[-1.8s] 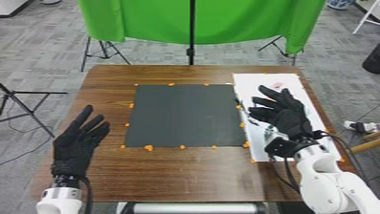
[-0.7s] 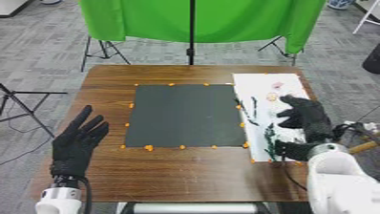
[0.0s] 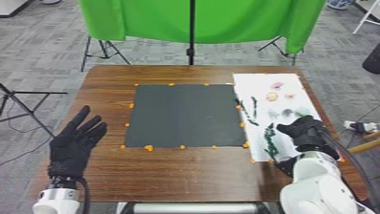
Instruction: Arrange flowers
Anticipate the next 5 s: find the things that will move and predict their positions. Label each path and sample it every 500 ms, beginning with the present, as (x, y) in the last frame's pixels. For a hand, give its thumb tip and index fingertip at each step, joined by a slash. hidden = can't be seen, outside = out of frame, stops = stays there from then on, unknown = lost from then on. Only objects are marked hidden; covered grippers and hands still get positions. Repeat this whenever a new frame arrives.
green leafy sprig: (271, 141) (271, 141) hidden (264, 141) (241, 129) (201, 129) (161, 130) (148, 131) stops
left hand: (55, 140)/(87, 108) (54, 140)/(85, 107) (53, 139)/(84, 107) (51, 139)/(82, 106) (50, 138)/(81, 104) (50, 130)/(81, 96) (50, 123)/(82, 88) (49, 120)/(80, 85) (47, 132)/(78, 97) (45, 143)/(77, 110) (46, 144)/(77, 111)
right hand: (278, 127)/(287, 131) (267, 139)/(274, 132) (262, 142)/(269, 131) (260, 140)/(268, 129) (237, 126)/(244, 115) (197, 127)/(202, 116) (157, 128)/(160, 116) (141, 129)/(145, 116) (177, 111)/(188, 100) (233, 98)/(251, 89) (308, 117)/(323, 112)

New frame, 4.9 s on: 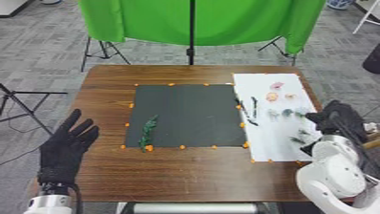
thin branched sprig with yellow-green tips: (312, 143) (315, 140) (317, 136) (273, 128) (198, 117) (191, 121) (184, 125) (179, 128) stops
left hand: (46, 144)/(77, 111) (45, 144)/(77, 110) (45, 143)/(76, 110) (43, 143)/(75, 110) (40, 144)/(73, 110) (44, 140)/(77, 107) (48, 137)/(81, 105) (51, 134)/(85, 103) (51, 135)/(85, 104) (49, 138)/(82, 106) (50, 135)/(82, 103)
right hand: (307, 115)/(324, 111) (310, 123)/(323, 117) (314, 131)/(322, 124) (272, 126)/(278, 118) (200, 113)/(204, 103) (190, 118)/(194, 108) (180, 123)/(183, 113) (173, 126)/(176, 116) (178, 116)/(185, 105) (200, 97)/(213, 87) (239, 106)/(247, 98)

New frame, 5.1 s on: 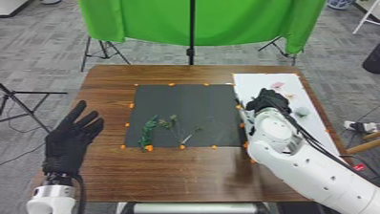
dark V-shaped sprig: (248, 111) (251, 111) (254, 111) (254, 104) (238, 106) (212, 121) (209, 129) stops
right hand: (247, 108)/(254, 100) (248, 109)/(254, 102) (249, 111)/(254, 103) (249, 105)/(254, 97) (234, 104)/(240, 96) (210, 117)/(216, 107) (209, 125)/(216, 117) (212, 124)/(222, 117) (215, 120)/(229, 111) (254, 109)/(266, 100) (268, 112)/(277, 103)

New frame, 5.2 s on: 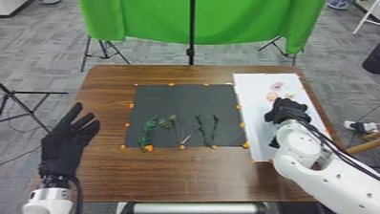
small white flower: hidden hidden (167, 96) (131, 118) hidden (140, 127) hidden hidden hidden hidden hidden
left hand: (46, 137)/(79, 105) (46, 137)/(79, 105) (43, 134)/(76, 101) (44, 118)/(79, 86) (46, 115)/(81, 84) (47, 114)/(82, 83) (41, 131)/(75, 100) (36, 139)/(70, 108) (42, 132)/(75, 102) (49, 127)/(82, 98) (56, 122)/(89, 95)
right hand: (266, 118)/(275, 109) (270, 114)/(275, 108) (197, 104)/(200, 96) (130, 116)/(128, 106) (137, 122)/(132, 111) (139, 124)/(134, 112) (134, 117)/(136, 100) (126, 113)/(130, 97) (128, 127)/(125, 115) (128, 128)/(128, 114) (129, 129)/(131, 114)

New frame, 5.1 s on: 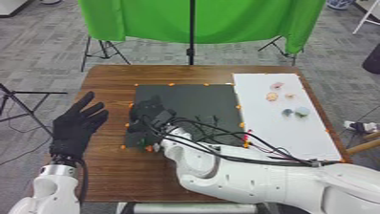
left hand: (58, 121)/(91, 94) (55, 122)/(84, 99) (52, 124)/(77, 105) (49, 126)/(71, 111) (48, 127)/(69, 111) (50, 127)/(70, 111) (50, 127)/(71, 111) (50, 127)/(70, 111) (47, 125)/(67, 110) (55, 106)/(74, 90) (56, 96)/(74, 80)
right hand: (129, 129)/(132, 114) (144, 113)/(148, 97) (160, 97)/(164, 81) (176, 81)/(180, 65) (250, 92)/(257, 81) (277, 110)/(285, 101) (281, 115)/(287, 107) (271, 106)/(277, 100) (219, 87)/(221, 80) (147, 100)/(147, 90) (147, 106)/(145, 93)

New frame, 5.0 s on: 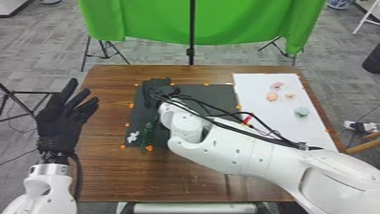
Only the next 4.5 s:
left hand: (56, 96)/(74, 80) (56, 98)/(76, 83) (54, 111)/(75, 97) (53, 120)/(74, 105) (53, 122)/(73, 107) (54, 122)/(74, 107) (56, 122)/(75, 108) (56, 121)/(76, 107) stops
right hand: (147, 106)/(145, 93) (148, 112)/(148, 99) (144, 90)/(149, 77) (199, 79)/(207, 67) (278, 87)/(286, 78) (287, 101)/(294, 93) (296, 115)/(301, 109) (247, 113)/(251, 106) (199, 112)/(201, 103) (160, 110)/(161, 100)

